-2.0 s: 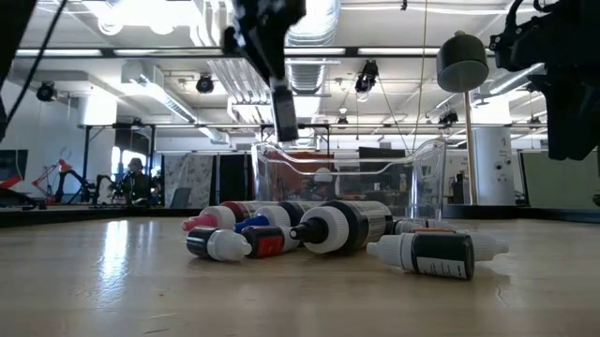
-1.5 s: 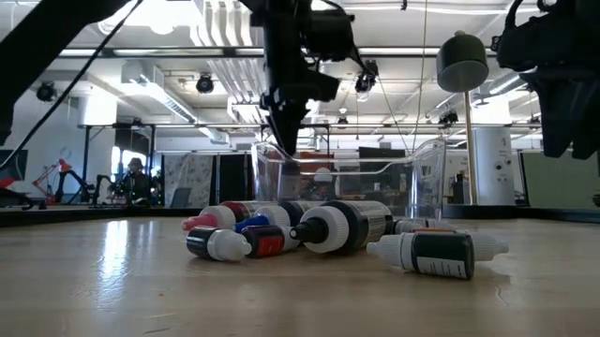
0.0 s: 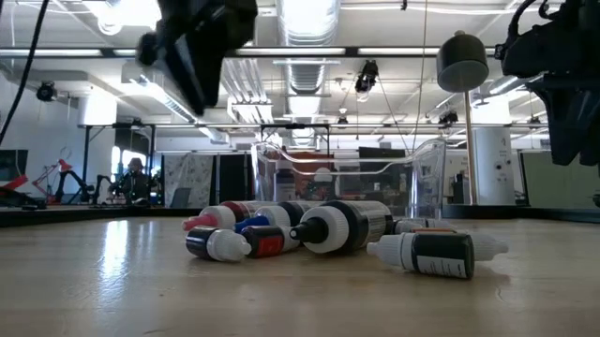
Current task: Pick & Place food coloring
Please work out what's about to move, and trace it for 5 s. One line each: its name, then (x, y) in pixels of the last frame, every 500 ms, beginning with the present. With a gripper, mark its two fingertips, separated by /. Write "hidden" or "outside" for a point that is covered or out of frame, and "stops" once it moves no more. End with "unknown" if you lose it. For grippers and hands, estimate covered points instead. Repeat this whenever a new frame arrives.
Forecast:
large red bottle with pink cap: (234, 216) (234, 216) (236, 216) (244, 210) (176, 164) (58, 92) hidden hidden hidden hidden hidden
robot's left gripper: (200, 116)/(209, 112) (206, 185)/(222, 176) (210, 206)/(227, 203) (211, 225)/(229, 223) (223, 232)/(231, 232) outside outside outside outside (79, 126)/(65, 125) (162, 22)/(160, 14)
robot's right gripper: (562, 165)/(589, 165) (593, 172)/outside outside outside outside (594, 180)/outside (577, 178)/(591, 175) (578, 180)/(592, 177) (578, 181)/(592, 177) (514, 146)/(502, 165) (365, 145)/(321, 128)

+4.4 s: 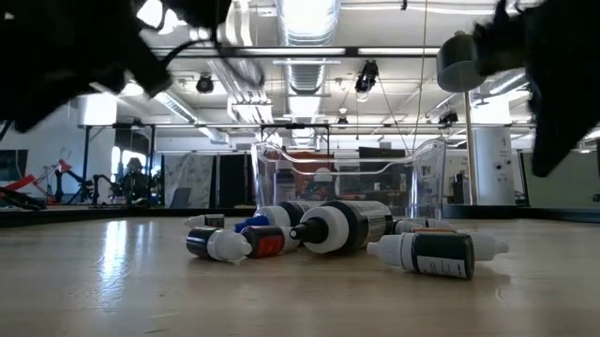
large black food coloring bottle: (344, 227) (344, 227) (344, 227) (335, 225) (287, 133) (345, 73) (378, 91) (398, 124) (394, 148) (390, 172) (385, 196)
robot's left gripper: (20, 131)/outside (179, 29)/(178, 23) (130, 26)/(127, 18) (126, 39)/(125, 31) (125, 45)/(126, 35) (132, 40)/(134, 31) (132, 41)/(134, 32) (135, 42)/(136, 34) (137, 44)/(139, 36) (138, 44)/(140, 37) (143, 47)/(146, 40)
robot's right gripper: (534, 167)/(534, 175) (424, 151)/(374, 138) (334, 219)/(285, 199) (341, 245)/(302, 230) (274, 150)/(261, 154) (318, 38)/(330, 49) (369, 100)/(383, 107) (377, 108)/(392, 115) (376, 115)/(391, 123) (376, 109)/(388, 116) (376, 148)/(371, 143)

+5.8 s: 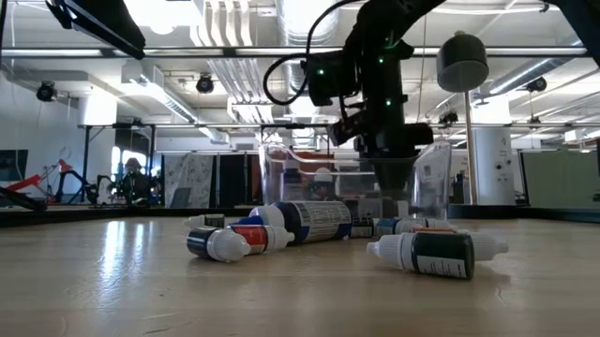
large purple food coloring bottle: (292, 183) (292, 183) (297, 183) (302, 184) (354, 187) (409, 192) (425, 199) (441, 207) (416, 209) (365, 207) hidden
large black food coloring bottle: (382, 208) (383, 208) (382, 205) (381, 203) (417, 147) (453, 93) hidden hidden hidden hidden hidden
clear plastic bin: (355, 182) (357, 182) (355, 183) (354, 184) (401, 176) (449, 169) (455, 174) (461, 178) (426, 181) (365, 183) (340, 185)
robot's right gripper: (395, 200)/(386, 196) (388, 203)/(385, 199) (389, 214)/(389, 209) (385, 205)/(387, 204) (401, 148)/(404, 150) (436, 94)/(440, 99) (473, 66)/(476, 75) outside outside (464, 173)/(471, 165) (371, 116)/(387, 115)

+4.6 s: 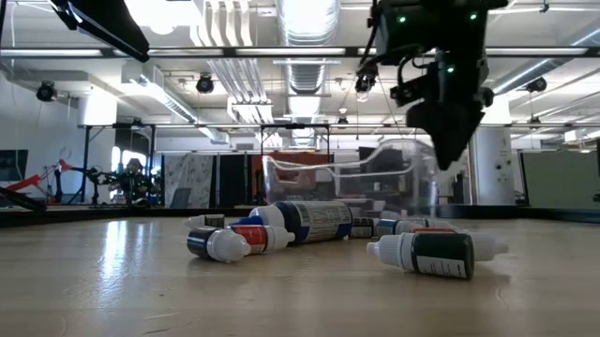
large purple food coloring bottle: (354, 207) hidden hidden hidden hidden hidden (467, 144) (511, 196) (512, 205) (513, 215) (517, 210)
clear plastic bin: (352, 183) (336, 185) (329, 186) stops
robot's right gripper: (443, 169)/(453, 160) (345, 113)/(361, 116) (328, 182)/(340, 179) (339, 214)/(349, 209) (341, 212)/(350, 209) (352, 110)/(357, 113) (488, 144)/(493, 143) (514, 203)/(520, 202) (553, 191)/(557, 191) (542, 236)/(553, 231) (559, 227)/(562, 224)

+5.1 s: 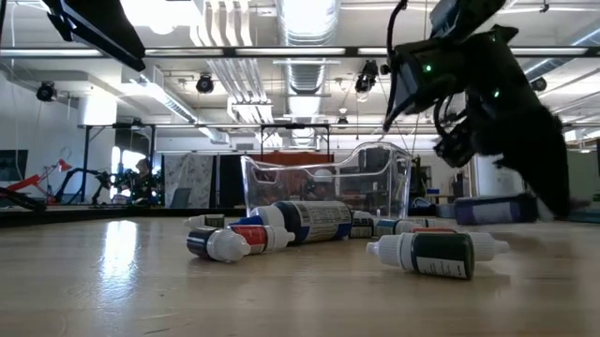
large purple food coloring bottle: (517, 209) (585, 137) hidden hidden hidden hidden hidden hidden hidden hidden hidden
robot's left gripper: (142, 63)/(144, 56) (153, 55)/(156, 48) (157, 51)/(161, 43) stops
robot's right gripper: (568, 215)/(569, 213) outside outside outside outside outside outside outside outside outside outside

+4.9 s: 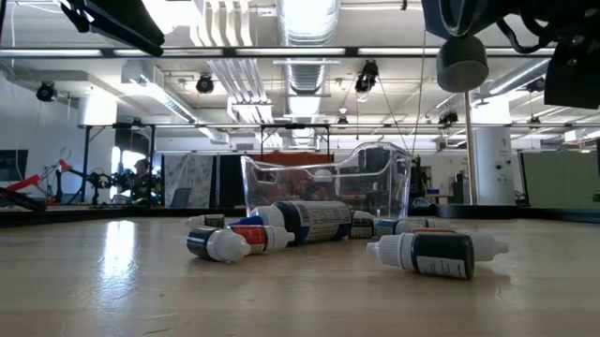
robot's left gripper: (160, 47)/(163, 41) (161, 47)/(164, 40) (158, 49)/(161, 41) (157, 50)/(162, 40) (156, 51)/(163, 39) (160, 46)/(168, 33) (163, 42)/(171, 28) stops

